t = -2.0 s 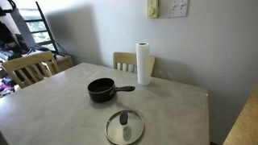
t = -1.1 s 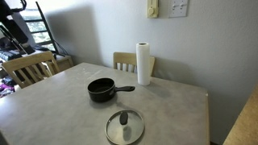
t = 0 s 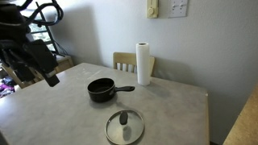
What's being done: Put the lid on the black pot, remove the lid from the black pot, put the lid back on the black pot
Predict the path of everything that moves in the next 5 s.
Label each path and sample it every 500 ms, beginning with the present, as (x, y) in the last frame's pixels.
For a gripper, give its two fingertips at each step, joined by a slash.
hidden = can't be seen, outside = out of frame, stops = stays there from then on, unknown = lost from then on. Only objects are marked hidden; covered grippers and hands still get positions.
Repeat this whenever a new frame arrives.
gripper: (56, 83)/(32, 80) (56, 83)/(33, 80) (80, 94)/(48, 94) (106, 104)/(73, 107) (113, 113)/(84, 115) (111, 117)/(84, 115) (119, 120)/(96, 118) (121, 120)/(98, 118) (126, 112)/(107, 111) (133, 118)/(114, 116) (136, 120)/(119, 118)

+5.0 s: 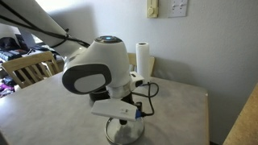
glass lid with black knob: (125, 127) (126, 124) (128, 122) (129, 118) (125, 105) (118, 98) (115, 94) (106, 87) (101, 83) stops
gripper: (136, 120)/(119, 118) (130, 121)/(122, 120) (132, 123)/(124, 123) (134, 111)/(126, 111) (129, 97)/(122, 98) (122, 90)/(115, 91) (119, 88)/(112, 89) (109, 81)/(103, 81) (104, 78)/(98, 78) (105, 78)/(100, 78) (105, 78)/(100, 78)

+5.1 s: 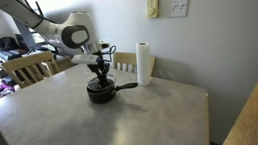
glass lid with black knob: (102, 82) (102, 83) (102, 84) (100, 85) (99, 86) stops
gripper: (105, 78)/(100, 78) (106, 79)/(101, 79) (105, 80)/(100, 79) (104, 80)/(99, 79) (102, 82)/(97, 81) (103, 83)/(94, 81) (104, 81)/(93, 78) (104, 76)/(92, 72) (104, 76)/(92, 73) (103, 77)/(89, 76) (102, 79)/(88, 80)

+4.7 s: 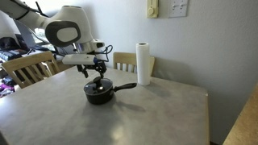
glass lid with black knob: (98, 86) (98, 86) (98, 86) (98, 86) (98, 86) (98, 86) (98, 84) (99, 82) (101, 85) (107, 95) (121, 110)
gripper: (102, 78)/(88, 77) (103, 80)/(88, 81) (101, 81)/(86, 82) (101, 83)/(91, 84) (101, 83)/(95, 83) (101, 83)/(95, 83) (101, 81)/(95, 81) (101, 78)/(95, 79) (103, 80)/(97, 80) (110, 90)/(103, 90) (125, 105)/(116, 105)

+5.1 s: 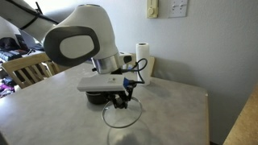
glass lid with black knob: (122, 112) (125, 120) (128, 125) stops
gripper: (126, 107)/(118, 107) (131, 120)/(123, 119) (133, 121)/(124, 121) (132, 120)/(124, 120) (133, 118)/(118, 117) (134, 112)/(116, 110) (135, 106)/(118, 104) (133, 104)/(116, 100) (132, 106)/(115, 102) (132, 112)/(115, 107) (134, 113)/(118, 109)

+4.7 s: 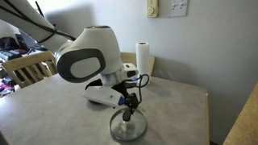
glass lid with black knob: (128, 124) (128, 124) (128, 124) (129, 124) (127, 112) (122, 100) (116, 92) (106, 86) (97, 82) (98, 84) (99, 84)
gripper: (133, 113)/(116, 108) (135, 114)/(119, 110) (134, 117)/(126, 115) (134, 116)/(127, 115) (132, 104)/(125, 104) (126, 91)/(120, 92) (120, 84)/(114, 84) (111, 79)/(105, 80) (100, 75)/(95, 76) (101, 78)/(96, 79) (102, 78)/(97, 79)

